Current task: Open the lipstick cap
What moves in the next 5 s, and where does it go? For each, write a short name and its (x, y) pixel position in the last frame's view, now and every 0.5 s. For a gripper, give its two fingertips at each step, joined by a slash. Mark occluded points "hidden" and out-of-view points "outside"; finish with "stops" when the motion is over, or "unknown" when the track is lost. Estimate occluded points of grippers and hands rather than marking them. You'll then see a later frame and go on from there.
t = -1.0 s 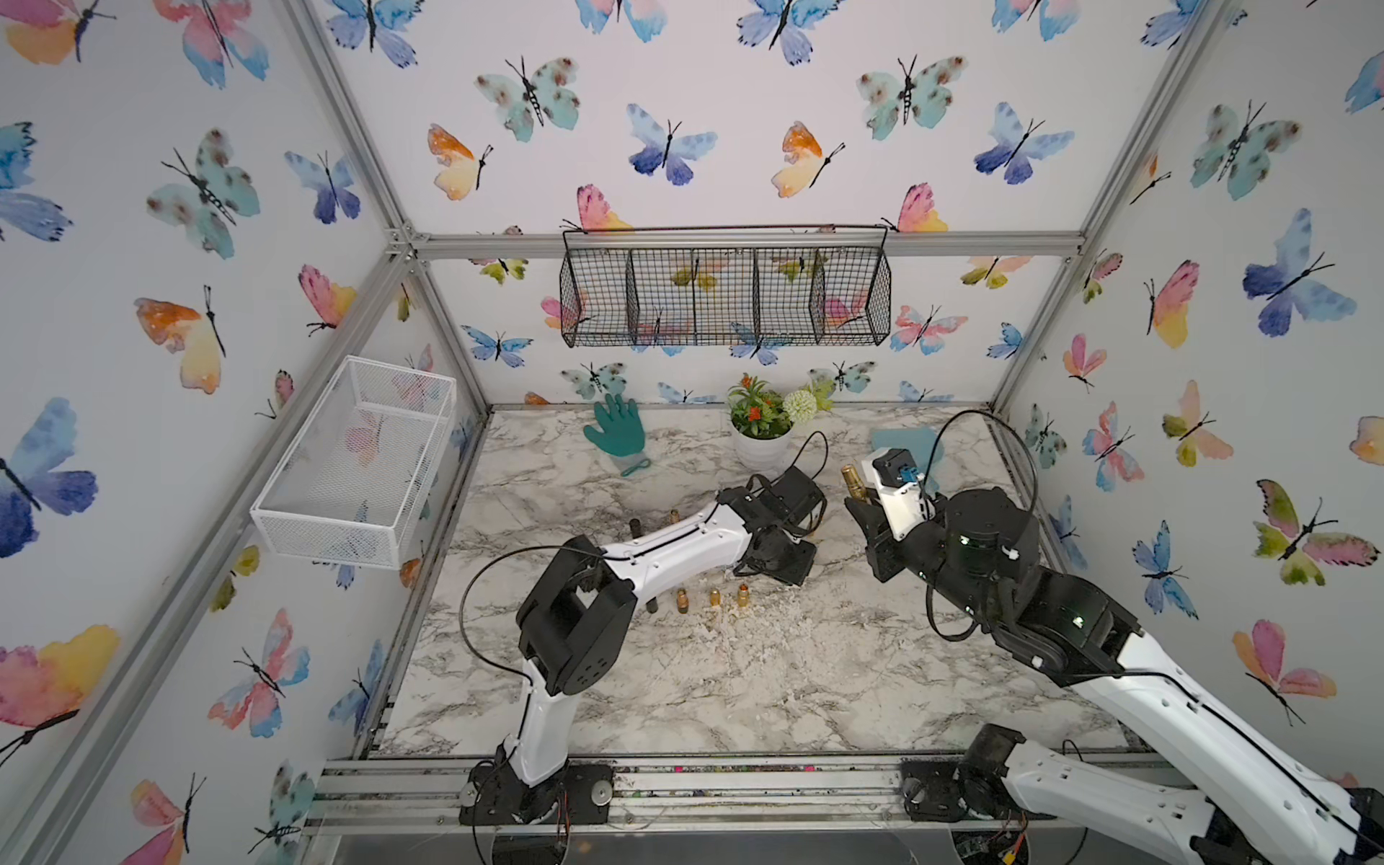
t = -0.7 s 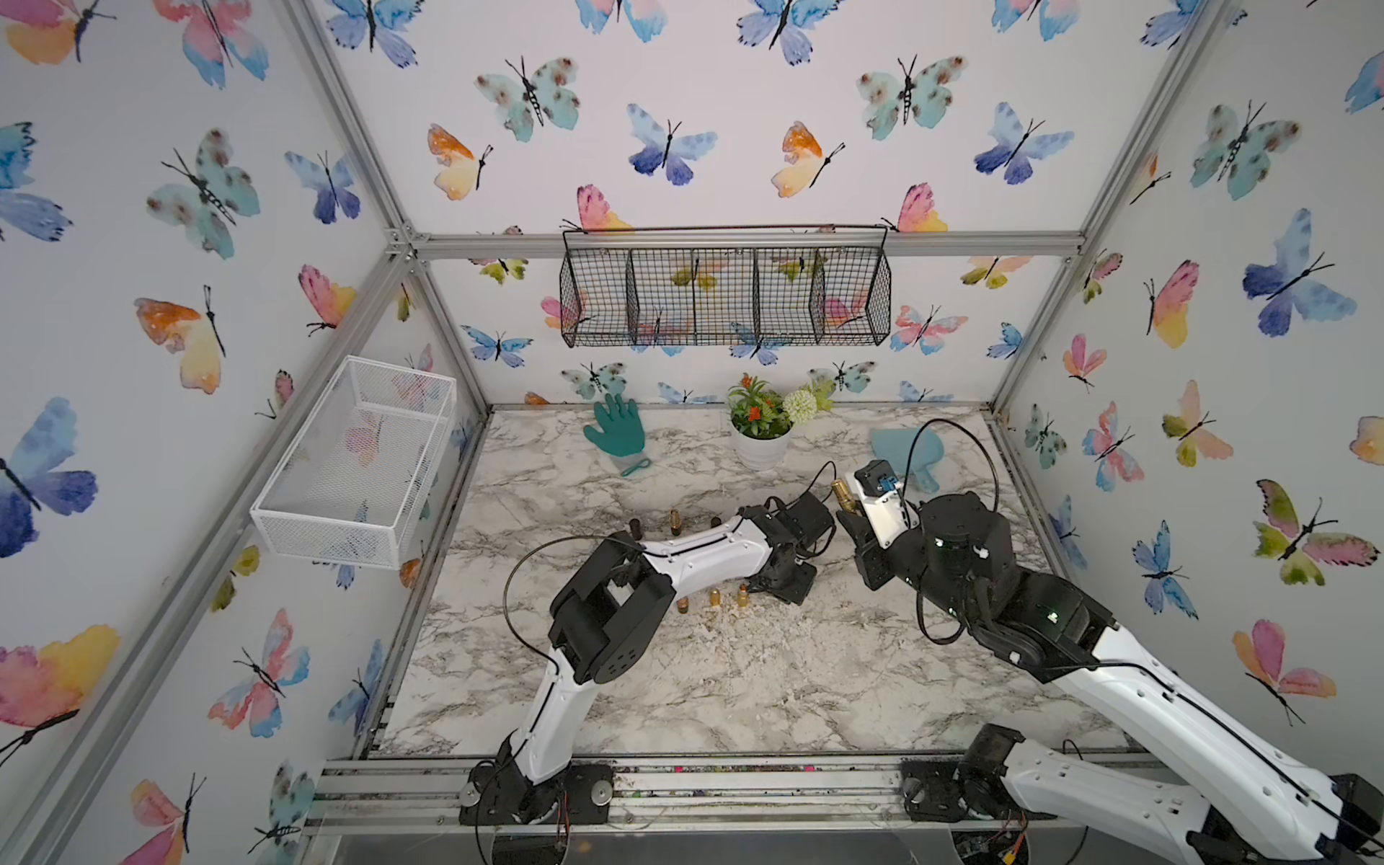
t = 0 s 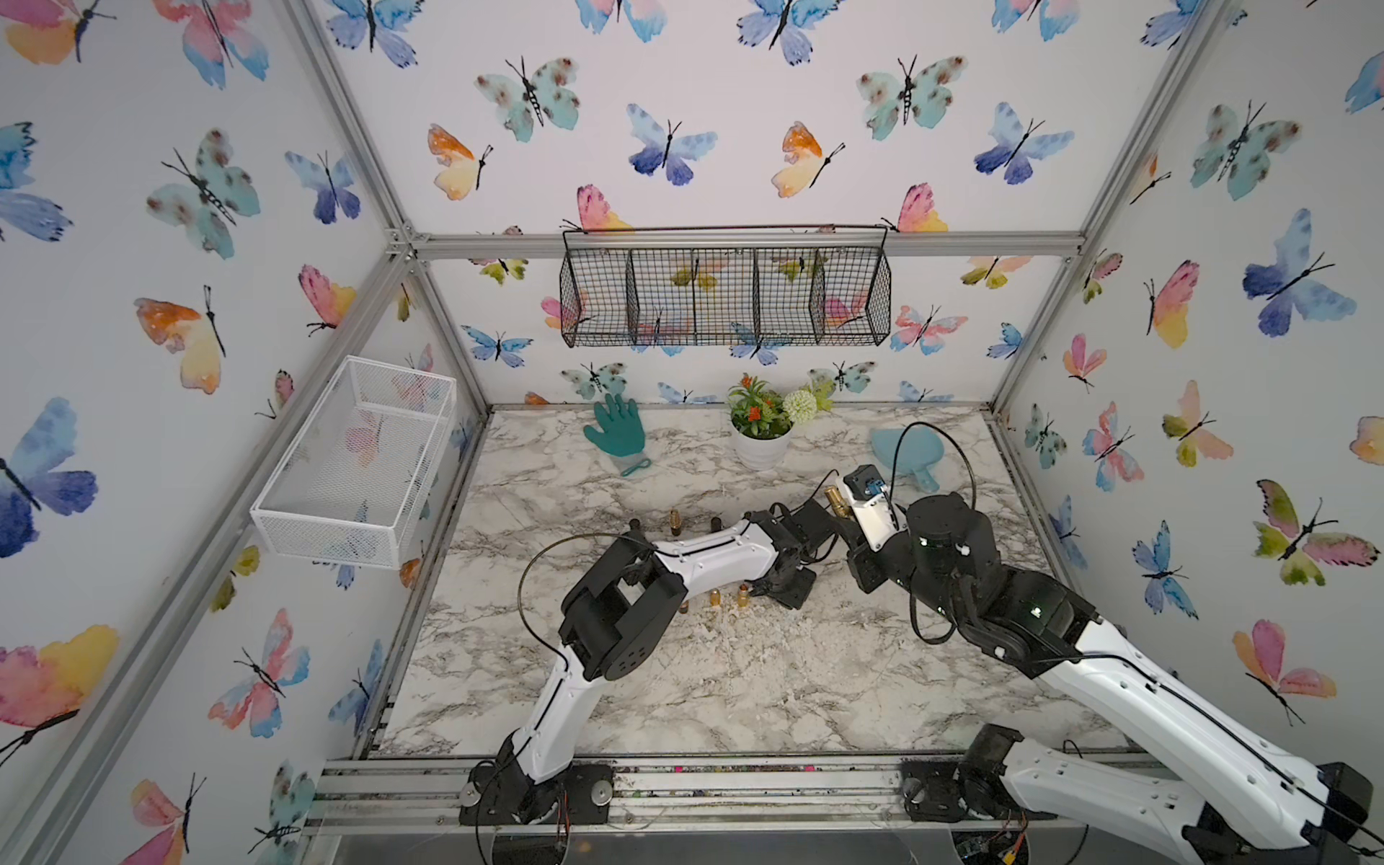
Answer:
gold lipstick cap: (833, 495) (830, 495) (796, 497) (751, 514) (737, 519) (737, 523) (737, 523) hidden (768, 519) hidden hidden
gold lipstick tube: (841, 510) (839, 508) (805, 510) (759, 525) (746, 530) (744, 532) (744, 532) (746, 530) hidden hidden hidden
robot's left gripper: (777, 589)/(791, 597) (780, 564)/(803, 575) (720, 496)/(745, 493) (718, 512)/(738, 506) (724, 512)/(739, 506) (735, 519)/(743, 516) (735, 518)/(740, 517) (737, 507)/(742, 506) (785, 519)/(793, 522) (816, 561)/(823, 566) (811, 576)/(818, 581)
robot's right gripper: (834, 520)/(843, 513) (832, 519)/(841, 512) (798, 521)/(806, 514) (749, 535)/(756, 528) (739, 538)/(746, 531) (736, 539)/(742, 532) (736, 539)/(742, 532) (739, 543)/(757, 523) (821, 491)/(848, 475) (851, 499)/(880, 486) (849, 506)/(877, 493)

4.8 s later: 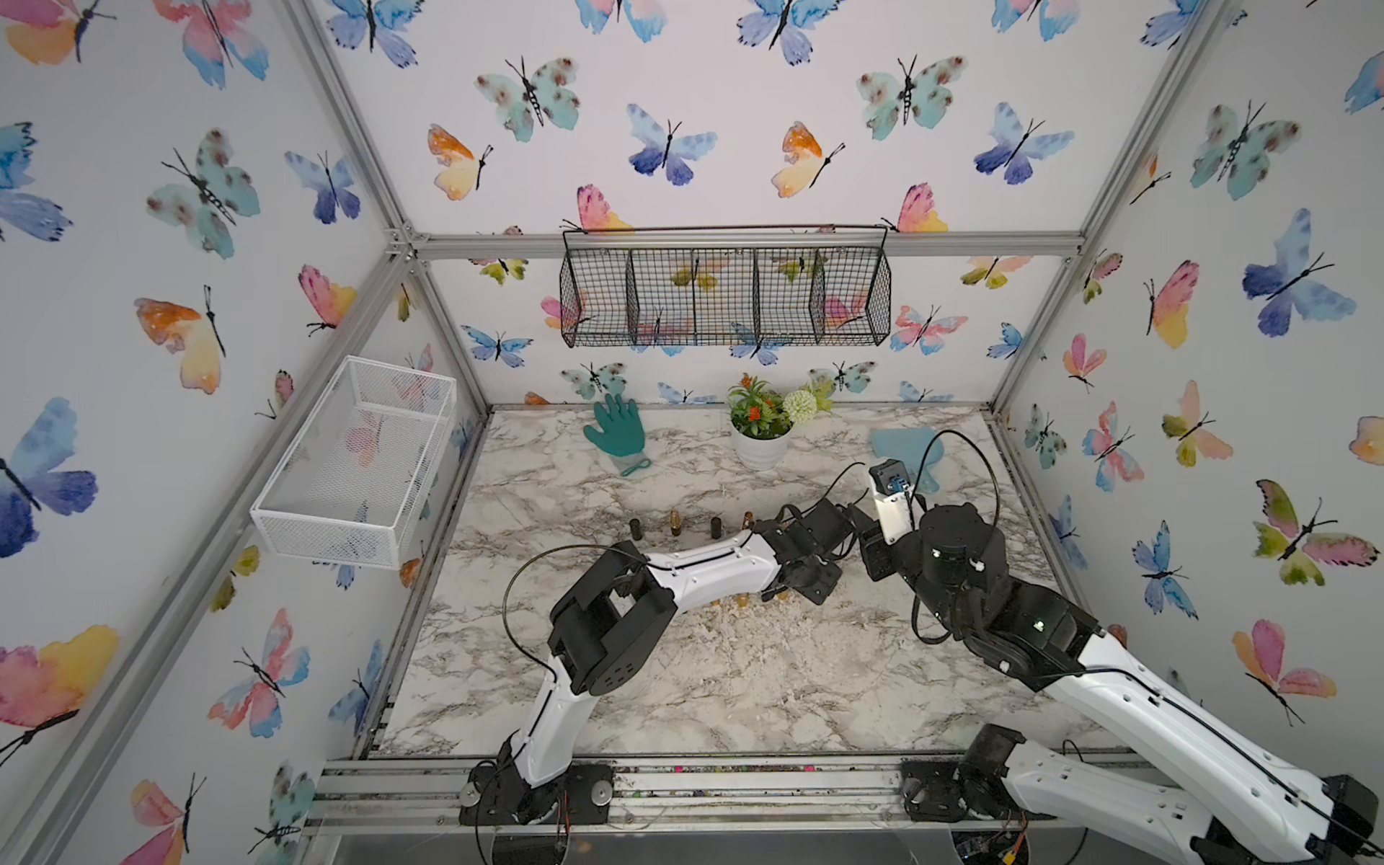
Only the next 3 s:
robot's left gripper: (813, 573)/(819, 578) (805, 576)/(822, 588) (807, 543)/(836, 560) (718, 485)/(763, 492) (583, 486)/(636, 482) (536, 528)/(588, 522) (532, 536)/(585, 531)
robot's right gripper: (849, 506)/(877, 493) (849, 506)/(877, 493) (842, 501)/(870, 488) (789, 489)/(844, 466) (882, 474)/(939, 473) (904, 509)/(959, 513) (908, 519)/(962, 525)

